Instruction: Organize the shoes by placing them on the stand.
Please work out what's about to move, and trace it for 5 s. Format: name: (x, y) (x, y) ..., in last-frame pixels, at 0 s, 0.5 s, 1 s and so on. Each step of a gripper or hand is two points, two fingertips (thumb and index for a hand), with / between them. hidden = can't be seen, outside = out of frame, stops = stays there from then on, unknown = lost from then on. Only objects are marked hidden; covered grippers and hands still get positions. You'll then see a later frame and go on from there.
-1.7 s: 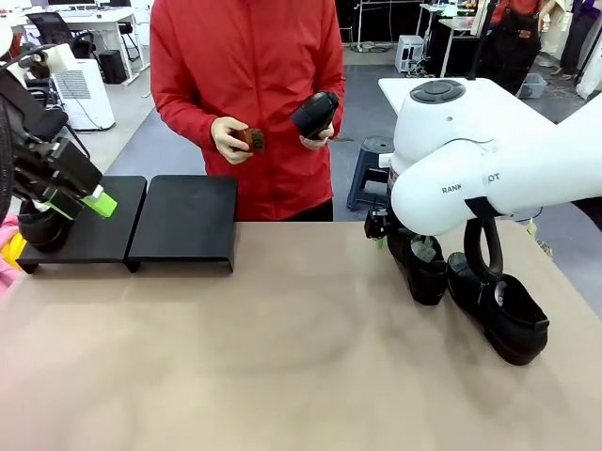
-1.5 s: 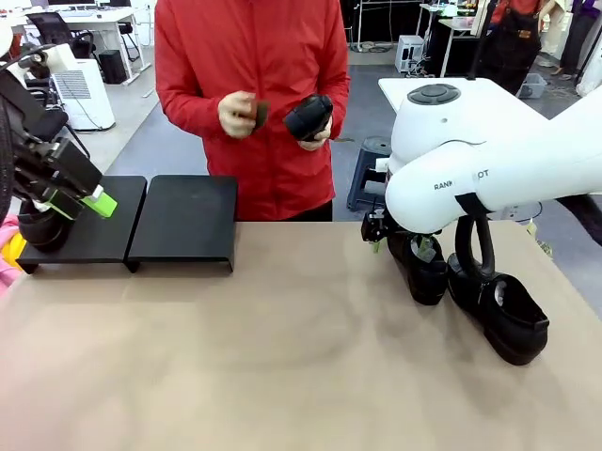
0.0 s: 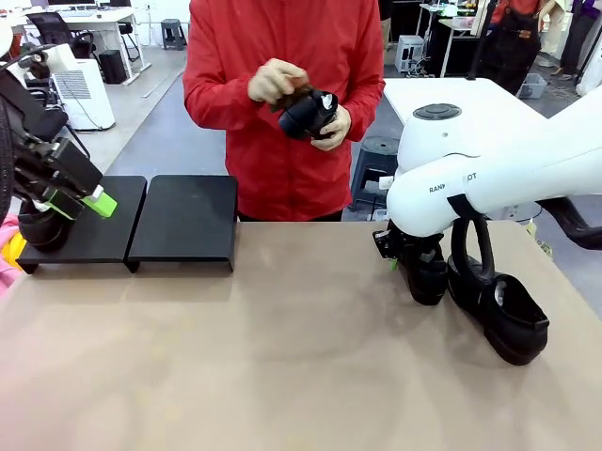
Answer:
black leather shoe: (417, 259) (420, 257) (401, 279) (353, 329) (321, 346) (310, 354) stops
black leather shoe: (309, 114) (312, 110) (312, 108) (307, 111) (310, 112) (315, 119) (320, 132) (317, 139) (317, 140) (318, 139) (318, 123)
wooden shoe brush: (291, 92) (291, 92) (288, 93) (285, 93) (293, 84) (293, 87) (296, 113) (313, 114) (312, 116) (306, 124) (295, 114)
hand on the left: (305, 74)/(293, 91) (305, 75)/(293, 91) (298, 75)/(287, 92) (288, 73)/(280, 94) (300, 70)/(292, 89) (296, 72)/(293, 91) (295, 93)/(306, 108) (316, 96)/(332, 110) (317, 97)/(332, 112) (308, 101)/(322, 119) (297, 95)/(298, 113)
hand on the right: (321, 131)/(311, 142) (320, 129)/(308, 137) (319, 128)/(306, 135) (320, 129)/(307, 138) (326, 124)/(319, 138) (338, 113)/(338, 132) (346, 105)/(340, 120) (340, 105)/(334, 120) (340, 105)/(335, 121) (341, 104)/(336, 124) (342, 102)/(342, 120)
robot's left gripper: (108, 209)/(78, 210) (108, 209)/(78, 210) (108, 209)/(78, 210) (108, 209)/(78, 210) (108, 209)/(78, 210) (108, 209)/(78, 210) (108, 209)/(78, 210) (108, 209)/(78, 210) (108, 209)/(78, 210) (155, 269)/(115, 265) (238, 353)/(191, 361)
robot's right gripper: (411, 266)/(394, 267) (407, 265)/(405, 265) (402, 263)/(399, 263) (320, 342)/(317, 342) (300, 354)/(297, 354) (303, 353)/(278, 350) (324, 335)/(272, 326) (327, 342)/(270, 333) (326, 342)/(268, 333) (425, 339)/(366, 320) (459, 353)/(400, 327)

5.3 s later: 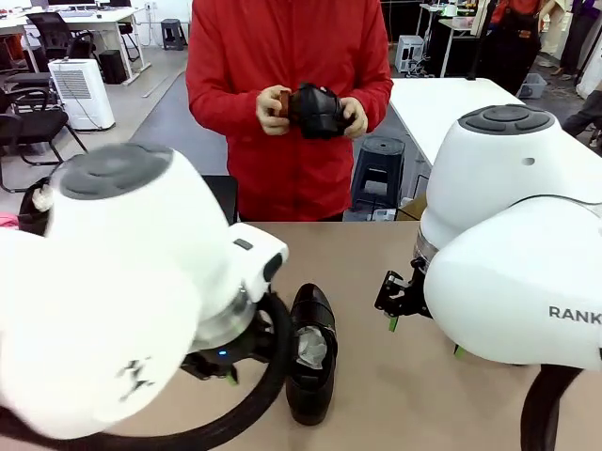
black leather shoe: (310, 354) (310, 354) (310, 354) (310, 354) (309, 354) (296, 320) (264, 271) (167, 196) (122, 185) (136, 187) (133, 186)
black leather shoe: (318, 111) (325, 99) (346, 90) (343, 84) (347, 92) (356, 98) (365, 103) (367, 112) (364, 121) (373, 121) (375, 116)
wooden shoe brush: (287, 104) (303, 87) (315, 80) (316, 79) (318, 87) (316, 93) (314, 100) (317, 113) (334, 105) (337, 111) (330, 108)
hand on the left: (290, 90)/(282, 107) (304, 75)/(303, 97) (319, 65)/(314, 86) (321, 69)/(319, 90) (322, 82)/(320, 102) (318, 89)/(316, 108) (316, 94)/(313, 111) (331, 95)/(322, 109) (351, 83)/(342, 95) (354, 89)/(347, 101) (344, 90)/(336, 106)
hand on the right: (342, 101)/(345, 116) (345, 105)/(331, 126) (363, 102)/(329, 116) (348, 113)/(328, 113) (356, 121)/(326, 117) (360, 114)/(332, 120) (363, 105)/(341, 126) (369, 105)/(356, 144) (372, 108)/(362, 148) (370, 97)/(365, 148) (371, 105)/(359, 143)
robot's left gripper: (286, 367)/(243, 375) (323, 357)/(284, 360) (311, 356)/(274, 353) (305, 353)/(269, 352) (291, 356)/(278, 356) (293, 351)/(292, 351) (231, 251)/(229, 251) (140, 195)/(138, 195) (102, 185)/(100, 185) (113, 186)/(112, 186) (108, 186)/(107, 186)

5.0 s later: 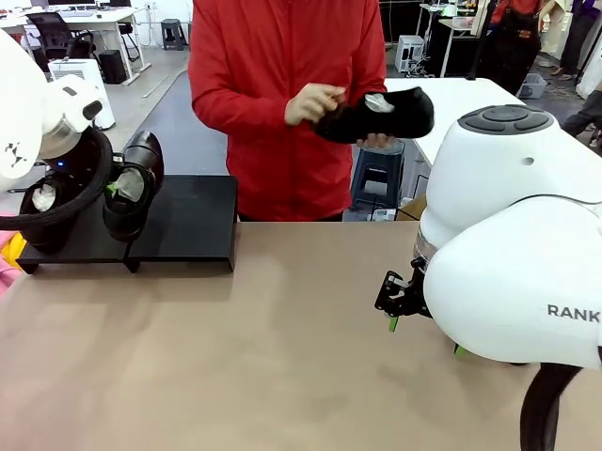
black leather shoe: (133, 186) (117, 186) (110, 193) (108, 199) stops
black leather shoe: (375, 116) (364, 118) (369, 117) (367, 114) (363, 107) (370, 100) (378, 92) (377, 90) (383, 91) (392, 93) (391, 98)
wooden shoe brush: (330, 108) (332, 103) (339, 109) (329, 106) (325, 98) (329, 96) (338, 93) (335, 97) (336, 97) (325, 101) (325, 104)
hand on the left: (344, 90)/(336, 106) (348, 83)/(340, 96) (356, 86)/(349, 100) (343, 85)/(336, 102) (337, 81)/(330, 99) (339, 86)/(333, 103) (345, 87)/(341, 105) (344, 95)/(340, 111) (346, 97)/(344, 112) (328, 92)/(331, 111) (328, 89)/(331, 107)
hand on the right: (371, 105)/(359, 143) (366, 105)/(353, 145) (359, 95)/(367, 146) (362, 104)/(356, 143) (365, 109)/(345, 135) (370, 111)/(347, 122) (377, 115)/(350, 111) (379, 116)/(352, 113) (384, 115)/(356, 116) (399, 105)/(367, 119) (401, 97)/(376, 122)
robot's left gripper: (108, 186)/(107, 186) (93, 190)/(92, 190) (86, 196)/(85, 196) (84, 200)/(83, 201) (92, 196)/(72, 197) (92, 182)/(63, 183) (100, 185)/(73, 187) (103, 167)/(76, 169) (119, 158)/(89, 158) (150, 235)/(124, 237) (144, 241)/(118, 243)
robot's right gripper: (455, 351)/(396, 327) (455, 351)/(396, 327) (455, 351)/(396, 327) (455, 351)/(396, 327) (455, 351)/(396, 327) (455, 351)/(396, 327) (455, 351)/(396, 327) (455, 351)/(396, 327) (455, 351)/(396, 327) (455, 351)/(396, 327) (506, 292)/(449, 284)

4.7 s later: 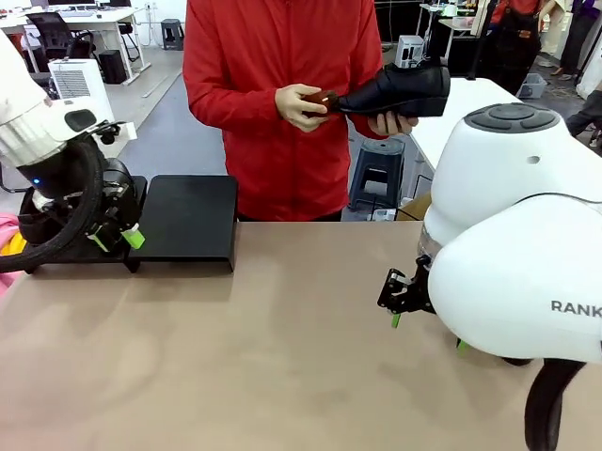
black leather shoe: (395, 93) (388, 101) (381, 108) (374, 116) (373, 108) (371, 99) (365, 94) (362, 102) (349, 123) (351, 131) (355, 131)
wooden shoe brush: (321, 102) (327, 104) (333, 106) (340, 108) (329, 110) (321, 108) (325, 102) (325, 106) (325, 108) (321, 117) (281, 126)
hand on the left: (321, 90)/(326, 110) (334, 87)/(335, 105) (346, 85)/(343, 101) (359, 82)/(351, 96) (340, 91)/(338, 105) (325, 95)/(329, 109) (329, 89)/(334, 104) (331, 90)/(335, 107) (337, 87)/(333, 102) (336, 97)/(328, 112) (289, 110)/(283, 126)
hand on the right: (404, 101)/(372, 120) (399, 94)/(378, 123) (393, 87)/(385, 125) (388, 80)/(391, 128) (382, 93)/(371, 126) (377, 106)/(352, 121) (374, 115)/(339, 120) (365, 115)/(336, 133) (357, 100)/(355, 138) (360, 95)/(368, 141) (376, 107)/(349, 143)
robot's right gripper: (461, 341)/(402, 319) (522, 276)/(469, 273) (514, 294)/(471, 300) (506, 302)/(466, 311) (504, 310)/(464, 319) (508, 306)/(468, 315) (530, 284)/(486, 291) (558, 287)/(510, 290) (559, 306)/(514, 312) (540, 322)/(517, 324) (527, 321)/(523, 321)

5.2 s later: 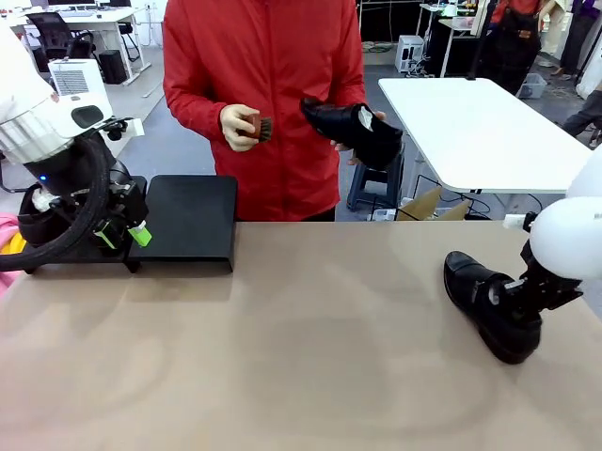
black leather shoe: (493, 307) (481, 293) (454, 297) (420, 301) (381, 303) (342, 306) (301, 310) (309, 316) stops
black leather shoe: (355, 131) (351, 128) (358, 132) hidden hidden hidden (530, 295) stops
wooden shoe brush: (256, 128) (247, 137) (261, 141) (272, 147) (282, 153) (293, 160) (293, 162) (292, 160) (282, 149) (274, 150) (266, 150)
hand on the left: (259, 113)/(255, 130) (250, 121)/(247, 140) (263, 127)/(262, 146) (275, 133)/(273, 153) (286, 140)/(281, 161) (297, 148)/(289, 168) (298, 149)/(291, 170) (295, 148)/(290, 169) (284, 136)/(283, 157) (275, 138)/(274, 159) (267, 139)/(265, 161)
hand on the right: (384, 116)/(334, 144) (351, 96)/(332, 138) (359, 101)/(337, 139) outside outside outside outside outside outside outside outside
robot's right gripper: (518, 320)/(515, 320) (506, 308)/(503, 307) (478, 299)/(475, 298) (475, 311)/(472, 310) (448, 323)/(444, 321) (372, 330)/(369, 329) (324, 325)/(321, 325) (329, 329)/(326, 328) (339, 331)/(322, 328) (353, 320)/(313, 310) (358, 329)/(310, 318)

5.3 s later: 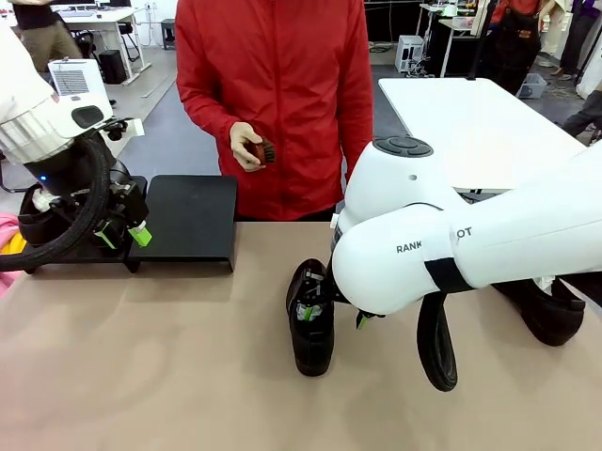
robot's left gripper: (145, 241)/(119, 242) (145, 241)/(119, 242) (145, 241)/(119, 242) (162, 246)/(134, 250) (178, 256)/(146, 264) (250, 278)/(217, 288) (329, 292)/(296, 302) (352, 306)/(320, 310) (357, 306)/(326, 308) (351, 313)/(322, 314) (353, 315)/(324, 315)
robot's right gripper: (357, 326)/(309, 315) (357, 326)/(309, 315) (373, 284)/(323, 271) (448, 282)/(400, 260) (455, 289)/(409, 265) (470, 287)/(423, 261) (486, 289)/(438, 263) stops

